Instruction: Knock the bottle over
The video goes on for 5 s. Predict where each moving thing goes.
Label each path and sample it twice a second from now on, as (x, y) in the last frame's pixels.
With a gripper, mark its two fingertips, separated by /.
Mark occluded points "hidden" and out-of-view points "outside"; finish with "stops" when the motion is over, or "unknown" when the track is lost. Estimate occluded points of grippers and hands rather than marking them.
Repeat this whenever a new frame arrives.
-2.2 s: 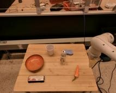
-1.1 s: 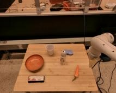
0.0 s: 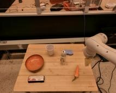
robot's right gripper: (85, 66)/(82, 53) (81, 65)/(78, 53) (78, 64)/(75, 52) (77, 64)/(73, 52) (76, 63)/(73, 51) (76, 62)/(72, 50) (75, 62)/(71, 50) (74, 61)/(70, 50) (72, 59)/(70, 52) (69, 55)/(69, 54) (67, 55)/(67, 54)

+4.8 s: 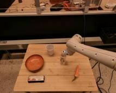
small clear bottle with white cap: (63, 58) (61, 58) (59, 59) (58, 59) (56, 60) (54, 61) (53, 61) (52, 61) (52, 62) (51, 62) (51, 62)
robot's right gripper: (68, 55)/(67, 54) (64, 55)/(64, 54) (61, 56)/(61, 55) (60, 56)/(59, 55) (58, 56)/(57, 55) (57, 56)/(56, 55) (54, 57)/(54, 56) (53, 57)/(52, 56) (52, 57)/(52, 56) (52, 57)/(51, 57) (51, 58)/(50, 57)

